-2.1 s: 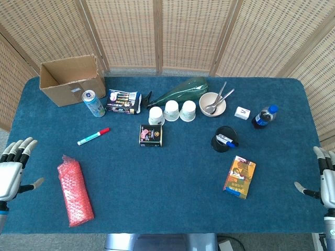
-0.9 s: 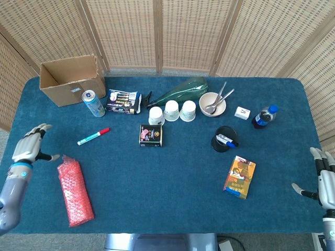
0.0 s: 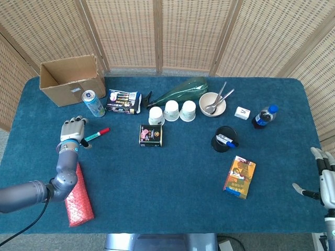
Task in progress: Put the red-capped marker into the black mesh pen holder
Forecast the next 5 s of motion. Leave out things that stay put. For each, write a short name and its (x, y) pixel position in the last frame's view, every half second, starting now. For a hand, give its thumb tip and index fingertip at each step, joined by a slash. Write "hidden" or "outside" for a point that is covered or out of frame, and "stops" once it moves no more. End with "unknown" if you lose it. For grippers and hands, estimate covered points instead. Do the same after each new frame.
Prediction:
left robot hand: (91, 146)/(87, 121) (99, 147)/(96, 123) (101, 146)/(98, 124) (99, 142)/(98, 127) (99, 141)/(98, 131) (101, 140)/(101, 132) (100, 141)/(99, 133) (99, 140)/(99, 133) (97, 138)/(95, 131) (93, 135)/(92, 128) (93, 134)/(91, 128)
right robot hand: (293, 184)/(311, 148) (294, 184)/(313, 148) (294, 184)/(312, 148) (293, 184)/(311, 148) (294, 183)/(313, 148) (294, 183)/(313, 147) (294, 183)/(314, 147) (294, 183)/(315, 146) (293, 183)/(312, 147) (288, 183)/(306, 147) (276, 177)/(291, 142)

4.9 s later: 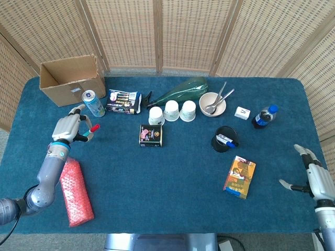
red-capped marker: (87, 133) (90, 133) (93, 132) (92, 131) (88, 129) (87, 128) (91, 129) (94, 129) (96, 129) stops
black mesh pen holder: (225, 139) (225, 139) (225, 139) (225, 139) (225, 139) (223, 139) (204, 148) (179, 164) (164, 172) (160, 175) (160, 175)
blue-capped marker: (226, 142) (226, 142) (226, 142) (226, 142) (226, 142) (225, 142) (208, 151) (183, 167) (167, 175) (162, 178) (163, 178)
black-capped marker: (228, 140) (228, 140) (228, 140) (228, 140) (228, 140) (227, 140) (210, 148) (185, 163) (169, 172) (164, 175) (164, 175)
left robot hand: (92, 134)/(91, 128) (95, 133)/(93, 128) (97, 133)/(96, 128) (97, 132)/(95, 126) (92, 129)/(91, 123) (91, 129)/(89, 123) (94, 130)/(93, 124) (97, 130)/(96, 124) (99, 130)/(98, 124) stops
right robot hand: (280, 180)/(295, 145) (264, 161)/(277, 131) (247, 154)/(258, 125) (234, 148)/(244, 119) (222, 148)/(232, 120) (219, 148)/(229, 125) (202, 159)/(206, 134) (179, 177)/(178, 149) (164, 185)/(161, 158) (161, 187)/(159, 154) (166, 185)/(164, 148)

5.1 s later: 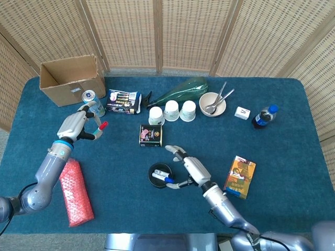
red-capped marker: (99, 130) (104, 130) (119, 129) (146, 141) (162, 153) (170, 165) (168, 168) (167, 172) stops
left robot hand: (102, 131)/(100, 125) (107, 131)/(106, 125) (122, 131)/(121, 124) (148, 143)/(147, 135) (165, 155)/(164, 146) (174, 167)/(173, 158) (171, 169)/(171, 159) (166, 169)/(169, 152) (142, 162)/(147, 138) (90, 162)/(94, 138) (54, 170)/(57, 147)
right robot hand: (167, 185)/(166, 147) (204, 166)/(210, 127) (258, 174)/(275, 138) (263, 178)/(281, 141) (265, 176)/(284, 140) (268, 175)/(288, 139) (269, 173)/(289, 138) (269, 173)/(289, 138) (268, 174)/(288, 139) (272, 177)/(287, 141) (276, 178)/(287, 143)

